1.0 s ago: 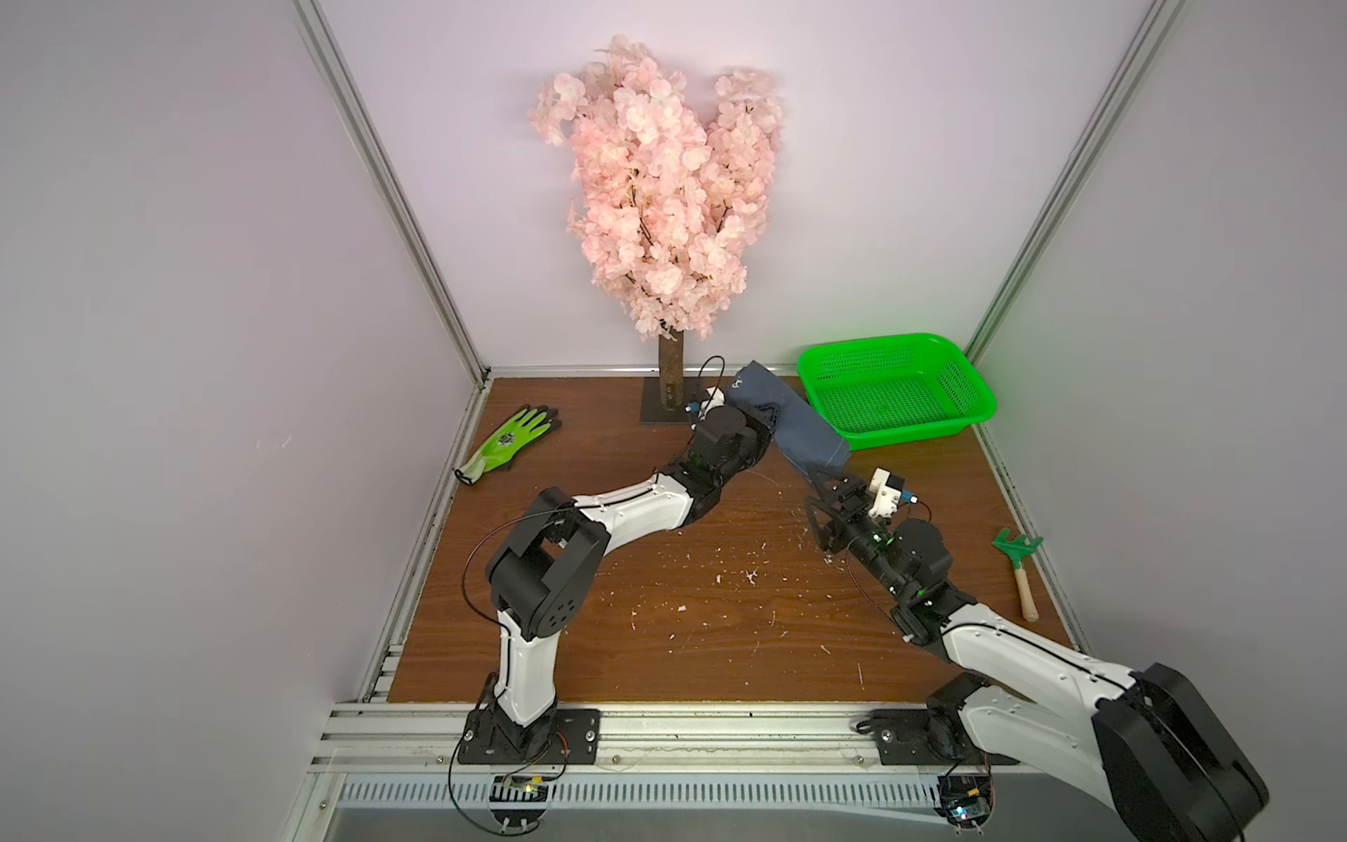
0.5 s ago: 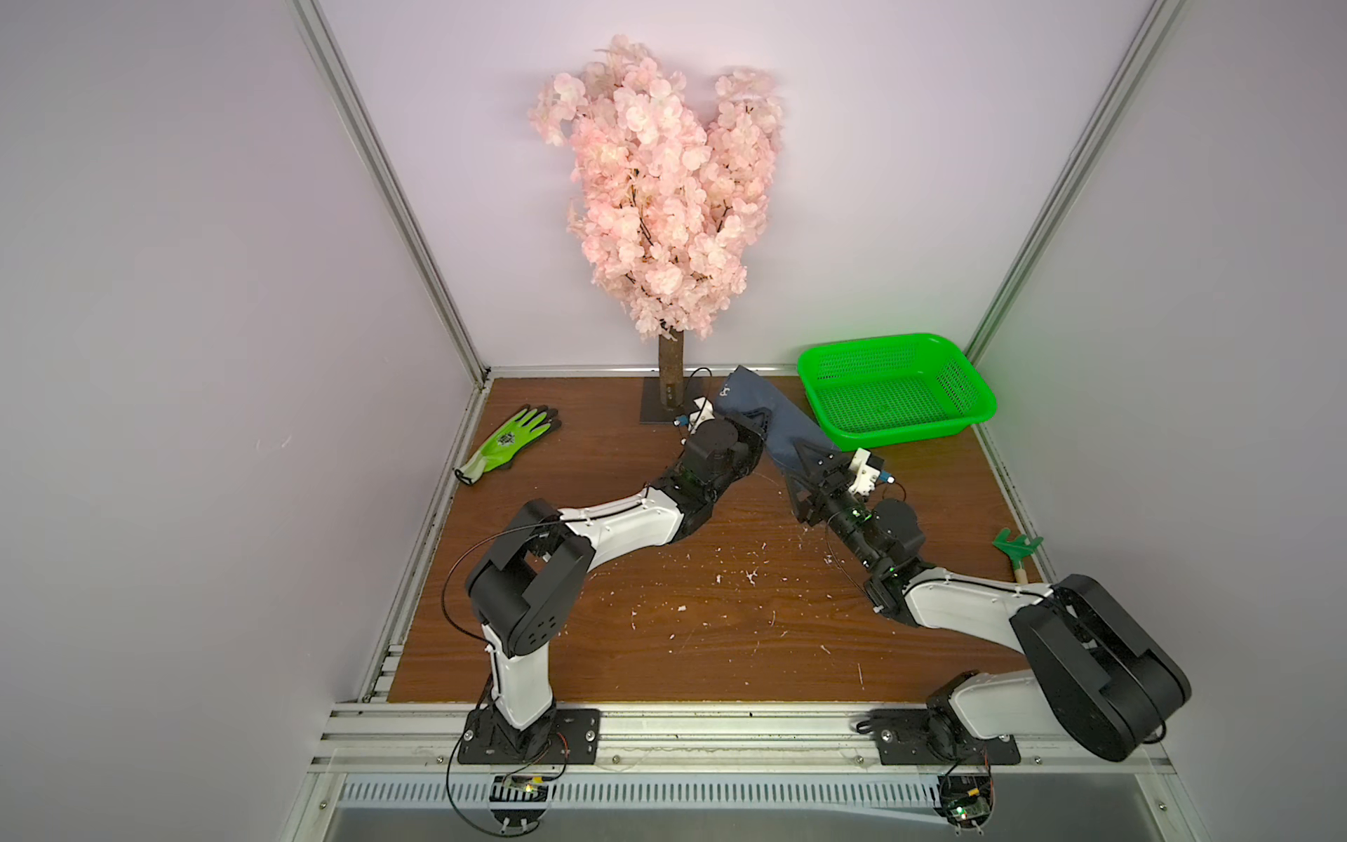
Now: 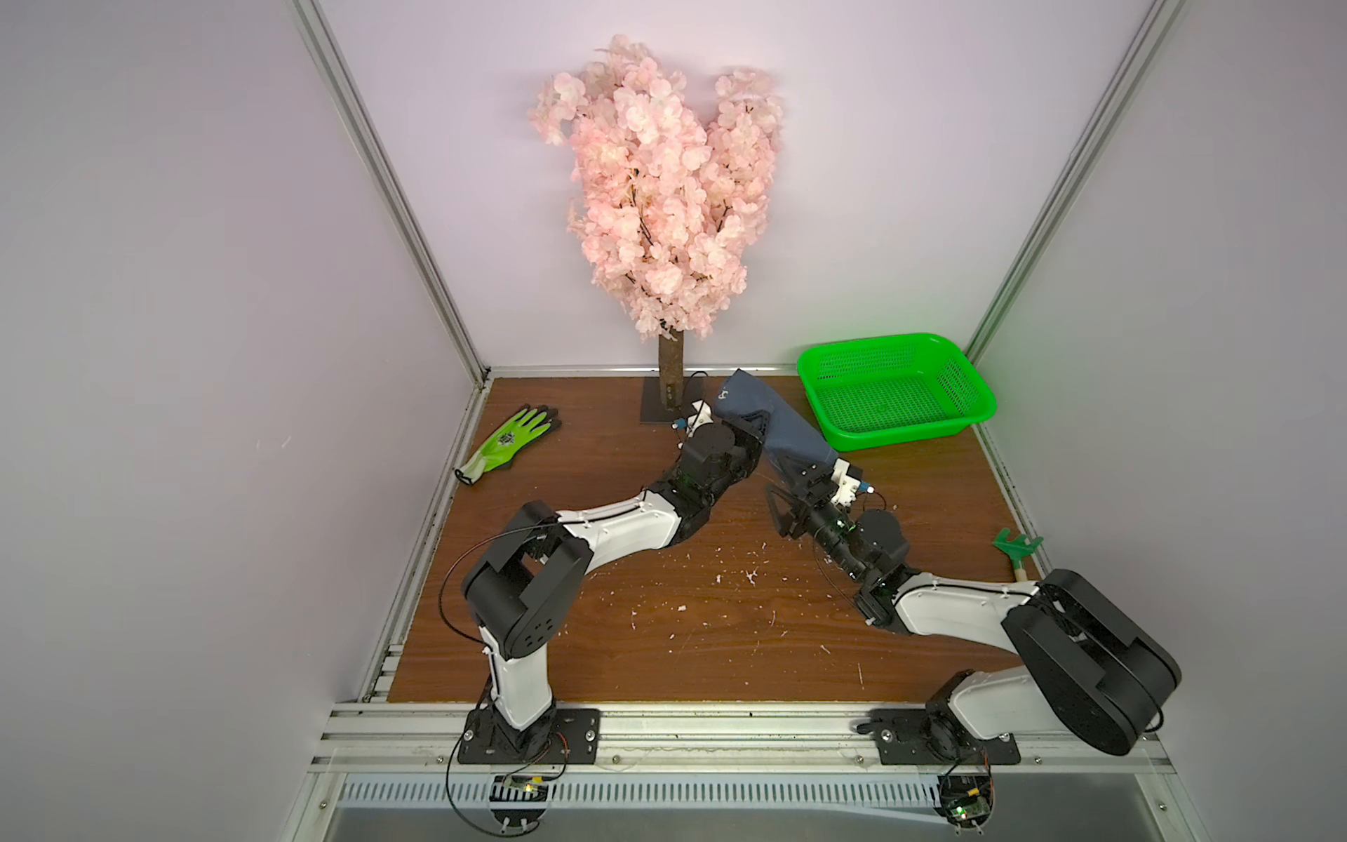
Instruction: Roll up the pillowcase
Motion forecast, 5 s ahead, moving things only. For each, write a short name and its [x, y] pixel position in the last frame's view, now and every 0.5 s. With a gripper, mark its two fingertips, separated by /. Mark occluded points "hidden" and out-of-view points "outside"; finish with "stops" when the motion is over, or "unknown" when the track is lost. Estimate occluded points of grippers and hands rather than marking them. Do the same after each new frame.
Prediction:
dark blue pillowcase: [777, 427] [775, 427] [779, 427] [785, 427] [810, 405] [826, 374] [843, 372] [861, 371] [875, 382] stops
robot's left gripper: [766, 417]/[767, 414] [762, 420]/[762, 417] [760, 424]/[761, 422] [758, 426]/[760, 417] [765, 411]/[767, 402] [770, 392]/[773, 383] [769, 387]/[773, 378] [766, 391]/[770, 383] [764, 397]/[768, 388] stops
robot's right gripper: [780, 453]/[767, 485] [793, 447]/[779, 470] [803, 445]/[794, 458] [809, 447]/[808, 450] [831, 421]/[831, 423] [848, 386]/[848, 388] [873, 378]/[873, 381] [887, 371]/[888, 373] [902, 383]/[904, 385] [895, 382]/[907, 394] [912, 355]/[945, 375]

